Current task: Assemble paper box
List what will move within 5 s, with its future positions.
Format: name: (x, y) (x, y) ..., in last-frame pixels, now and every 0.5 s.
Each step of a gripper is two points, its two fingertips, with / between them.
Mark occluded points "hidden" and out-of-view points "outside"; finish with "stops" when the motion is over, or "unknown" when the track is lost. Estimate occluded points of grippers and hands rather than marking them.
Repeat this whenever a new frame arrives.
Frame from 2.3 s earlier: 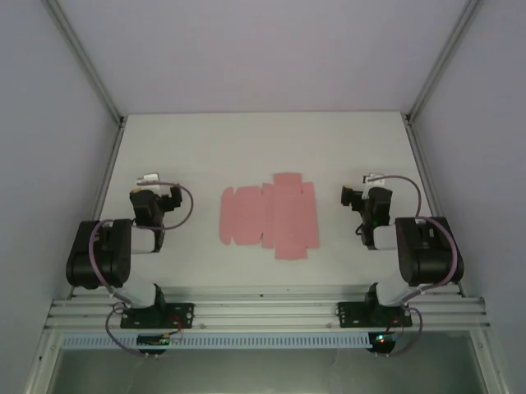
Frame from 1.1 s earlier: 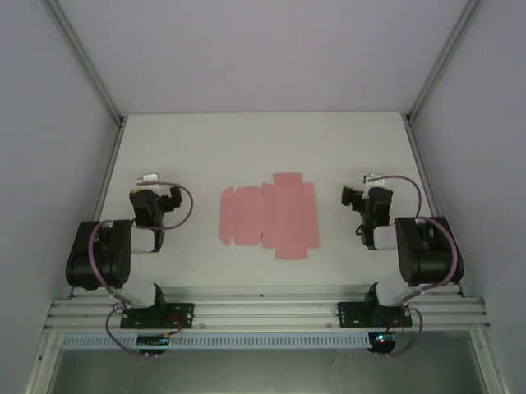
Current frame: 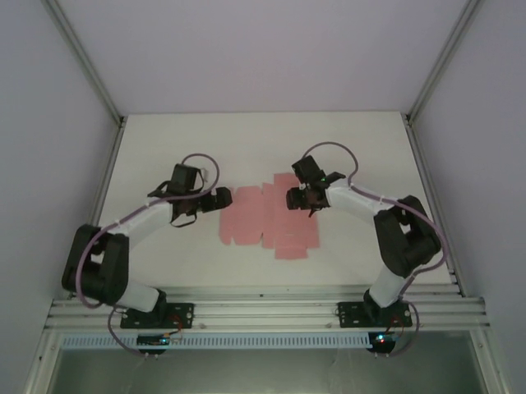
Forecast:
pink paper box: (272, 216) (272, 215) (276, 209) (281, 201) (285, 197) (289, 198) (285, 201) (277, 195) (274, 187) (283, 186) (281, 162)
robot's left gripper: (206, 203)/(230, 197) (221, 211)/(242, 205) (234, 214)/(251, 209) (245, 198)/(257, 196) (256, 190)/(267, 189) (270, 191)/(291, 193) (266, 193)/(273, 194) (249, 198)/(250, 198) (244, 193)/(244, 193) (247, 191)/(247, 191) (232, 178)/(240, 184)
robot's right gripper: (293, 201)/(307, 200) (298, 210)/(310, 211) (299, 207)/(310, 210) (299, 203)/(308, 206) (300, 202)/(307, 205) (300, 202)/(307, 205) (302, 205)/(311, 208) (319, 200)/(333, 205) (323, 198)/(334, 197) (319, 191)/(324, 188) (316, 185)/(317, 185)

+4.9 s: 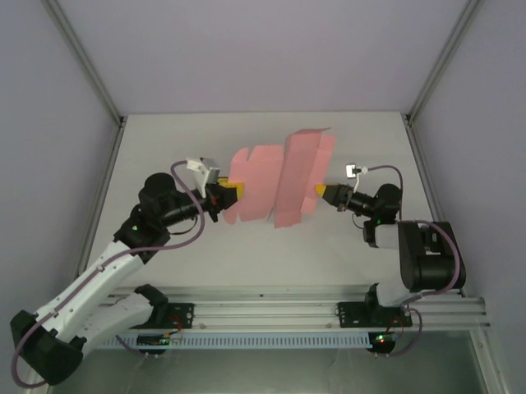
pink paper box: (279, 179) (275, 174) (266, 185) (275, 200) (285, 216) (270, 202) (269, 211) (267, 214) (260, 218) (257, 212) (254, 213)
robot's left gripper: (242, 183)/(242, 184) (197, 191)/(225, 195) (186, 193)/(216, 193) (179, 188)/(209, 188) (183, 189)/(212, 187) (190, 190)/(218, 186) (207, 173)/(233, 170) (223, 182)/(249, 183) (225, 181)/(250, 183) (208, 195)/(227, 194) (227, 181)/(231, 181)
robot's right gripper: (317, 187)/(317, 187) (305, 187)/(305, 186) (304, 200)/(304, 200) (320, 189)/(320, 188) (304, 192)/(305, 191) (292, 169)/(292, 169) (287, 178)/(287, 177) (285, 181)/(285, 180) (288, 189)/(289, 188) (297, 193)/(298, 193) (294, 198)/(295, 198)

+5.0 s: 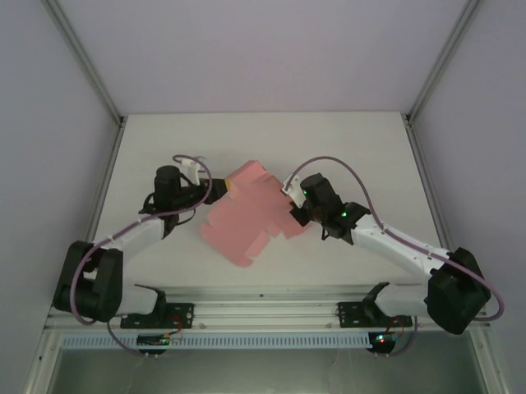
pink paper box: (254, 213) (255, 215) (254, 218) (260, 224) (263, 225) (268, 214) (271, 210) (274, 211) stops
robot's left gripper: (227, 181)/(231, 181) (235, 186)/(235, 186) (248, 195)/(248, 195) (255, 201)/(257, 203) (210, 187)/(237, 198) (181, 196)/(205, 188) (199, 188)/(220, 182) (235, 191)/(245, 193) (237, 200)/(245, 202) (234, 203)/(243, 207) (247, 202)/(256, 208)
robot's right gripper: (294, 198)/(295, 198) (297, 200)/(297, 200) (293, 208)/(293, 207) (293, 207)/(294, 207) (296, 196)/(296, 196) (283, 181)/(283, 181) (280, 184)/(280, 184) (281, 185)/(281, 185) stops

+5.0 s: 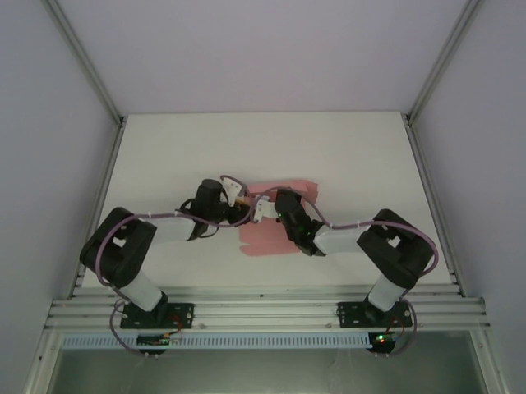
pink paper box: (275, 215) (272, 216) (270, 217) (269, 222) (272, 231) (269, 228) (268, 230) (265, 227) (266, 225) (266, 219) (262, 209)
robot's left gripper: (247, 202)/(256, 208) (248, 197)/(253, 199) (249, 193)/(249, 193) (252, 195)/(252, 195) (258, 206)/(258, 207) (255, 198)/(255, 199) (254, 204)/(255, 204) (245, 199)/(246, 199) (244, 200)/(244, 200) (243, 199)/(244, 199) (240, 192)/(240, 192)
robot's right gripper: (282, 189)/(282, 188) (281, 192)/(281, 192) (280, 200)/(283, 191) (298, 200)/(305, 186) (296, 205)/(301, 191) (295, 198)/(295, 197) (293, 204)/(294, 203) (298, 202)/(316, 177) (303, 189)/(328, 171) (283, 184)/(309, 170) (286, 178)/(316, 171)

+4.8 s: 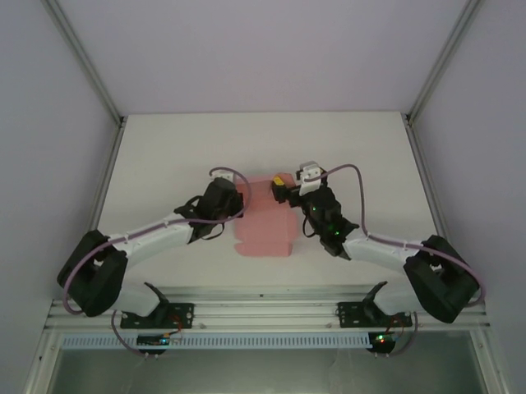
pink paper box: (265, 213) (258, 203) (260, 205) (259, 207) (258, 209) (258, 211) (257, 214) (257, 219) stops
robot's left gripper: (241, 196)/(241, 196) (229, 189)/(229, 189) (231, 190)/(231, 190) (235, 192)/(235, 192) (231, 195)/(232, 195) (229, 196)/(229, 196) (230, 197)/(231, 197) stops
robot's right gripper: (278, 176)/(308, 168) (313, 191)/(343, 189) (303, 201)/(327, 201) (286, 190)/(305, 190) (269, 194)/(294, 189) (286, 197)/(311, 191) (324, 186)/(346, 190) (295, 193)/(311, 193) (269, 203)/(282, 199) (279, 200)/(294, 195) (285, 203)/(298, 195)

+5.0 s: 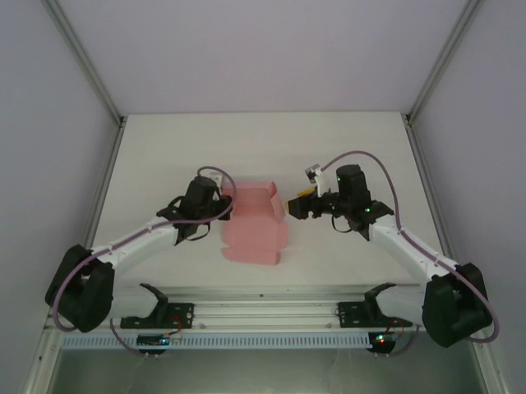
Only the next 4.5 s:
pink paper box: (253, 221) (253, 221) (258, 217) (261, 211) (263, 210) (255, 209) (245, 206) (239, 216) (238, 214) (235, 212)
robot's left gripper: (232, 199)/(232, 199) (232, 199)/(233, 199) (231, 199)/(232, 199) (227, 194)/(227, 194) (232, 192)/(232, 192) (228, 197)/(228, 197) (222, 180)/(222, 180) (238, 193)/(238, 193) (263, 185)/(264, 191) (266, 177)/(269, 197)
robot's right gripper: (286, 203)/(298, 195) (268, 207)/(280, 196) (275, 191)/(279, 189) (280, 178)/(282, 177) (284, 174)/(285, 174) (268, 191)/(295, 180) (298, 189)/(325, 187) (316, 201)/(342, 205) (321, 208)/(347, 214) (322, 210)/(347, 216)

